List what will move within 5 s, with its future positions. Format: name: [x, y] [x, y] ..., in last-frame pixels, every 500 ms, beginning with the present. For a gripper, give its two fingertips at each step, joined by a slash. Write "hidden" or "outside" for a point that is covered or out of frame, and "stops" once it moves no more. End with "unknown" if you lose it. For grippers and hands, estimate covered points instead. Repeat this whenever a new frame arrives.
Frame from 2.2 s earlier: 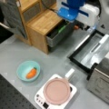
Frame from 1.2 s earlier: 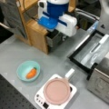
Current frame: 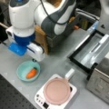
orange toy carrot: [32, 73] [32, 73] [32, 73] [32, 73] [32, 73] [31, 73] [31, 73] [32, 73] [30, 74] [28, 75] [28, 77]
gripper: [22, 52]/[34, 60] [23, 59]/[34, 66] [25, 63]/[36, 70] [24, 65]/[35, 71] [24, 67]/[35, 74] [23, 69]/[35, 75] [24, 69]/[35, 75] [31, 70]/[36, 73] [32, 70]/[36, 73] [27, 72]/[32, 75] [22, 71]/[27, 74]

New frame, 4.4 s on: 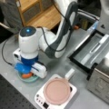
orange toy carrot: [28, 75] [28, 76] [29, 78] [37, 83] [47, 89] [53, 92] [55, 93] [56, 92] [56, 90] stops
gripper: [29, 72]/[33, 74] [22, 71]/[27, 74] [25, 71]/[30, 74] [39, 79]/[44, 83] [48, 84]/[53, 89] [55, 87]/[60, 91] [55, 87]/[60, 91] [50, 83]/[61, 93] [48, 80]/[60, 91] [37, 65]/[48, 75] [19, 54]/[30, 62]

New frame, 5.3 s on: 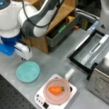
teal bowl: [28, 72] [28, 72] [28, 72] [28, 72] [28, 71] [27, 71] [28, 72] [30, 69] [32, 66] [41, 62] [60, 53]
gripper: [12, 52]/[23, 59] [11, 58]/[22, 64] [14, 63]/[24, 69] [16, 66]/[26, 72] [17, 66]/[25, 71] [20, 69]/[23, 70] [21, 68]/[21, 69] [21, 65]/[21, 65] [24, 62]/[25, 63] [34, 60]/[34, 60] [52, 52]/[52, 52]

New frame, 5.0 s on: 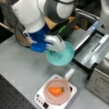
teal bowl: [60, 53] [72, 48] [85, 42] [95, 39] [99, 43] [101, 46] [101, 49] stops
gripper: [52, 52]/[52, 52] [66, 45]/[67, 45] [78, 39]/[78, 39] [84, 37]/[85, 37] [88, 40]/[88, 41] [91, 43]/[91, 44] [90, 44]/[95, 45] [86, 43]/[99, 46] [83, 41]/[97, 46] [77, 40]/[90, 46] [67, 46]/[80, 54]

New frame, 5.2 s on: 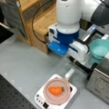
gripper: [61, 52]/[74, 60] [52, 60]/[64, 70] [50, 70]/[56, 83] [48, 76]/[53, 90] [54, 83]/[58, 99] [54, 84]/[59, 99] [54, 84]/[59, 99] [54, 84]/[58, 99] [54, 86]/[58, 98] [56, 89]/[58, 96] [56, 88]/[58, 95]

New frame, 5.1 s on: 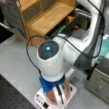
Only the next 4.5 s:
orange toy carrot: [57, 90] [55, 83] [57, 75] [58, 68] [72, 52] [86, 37] [95, 37] [103, 37] [105, 40] [104, 44]
gripper: [56, 87]/[58, 94] [54, 80]/[56, 87] [55, 73]/[54, 80] [56, 65]/[52, 72] [67, 48]/[63, 54] [85, 32]/[81, 36] [93, 31]/[90, 35] [101, 33]/[97, 37] [104, 36]/[101, 39] [102, 41]/[99, 44]

